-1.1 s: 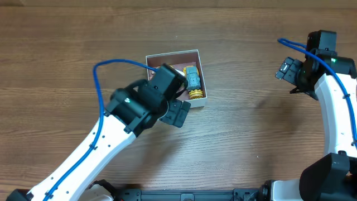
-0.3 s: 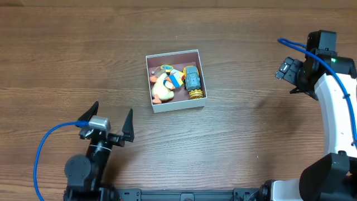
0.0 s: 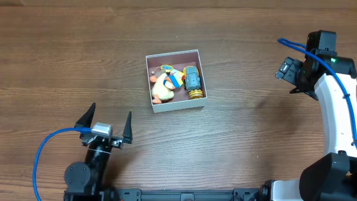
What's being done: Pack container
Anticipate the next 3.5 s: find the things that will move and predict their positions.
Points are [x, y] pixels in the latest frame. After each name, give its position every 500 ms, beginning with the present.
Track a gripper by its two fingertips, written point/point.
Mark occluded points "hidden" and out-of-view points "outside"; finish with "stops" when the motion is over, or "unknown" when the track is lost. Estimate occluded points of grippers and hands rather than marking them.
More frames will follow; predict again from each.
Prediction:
left gripper: [94, 103]/[131, 111] [98, 105]/[133, 113] [102, 106]/[134, 114] stops
right gripper: [290, 92]/[304, 66] [290, 92]/[304, 66] [290, 90]/[304, 65] [286, 74]/[304, 56] [264, 100]/[290, 102] [254, 108]/[282, 107] [250, 109]/[280, 107] [250, 109]/[279, 107]

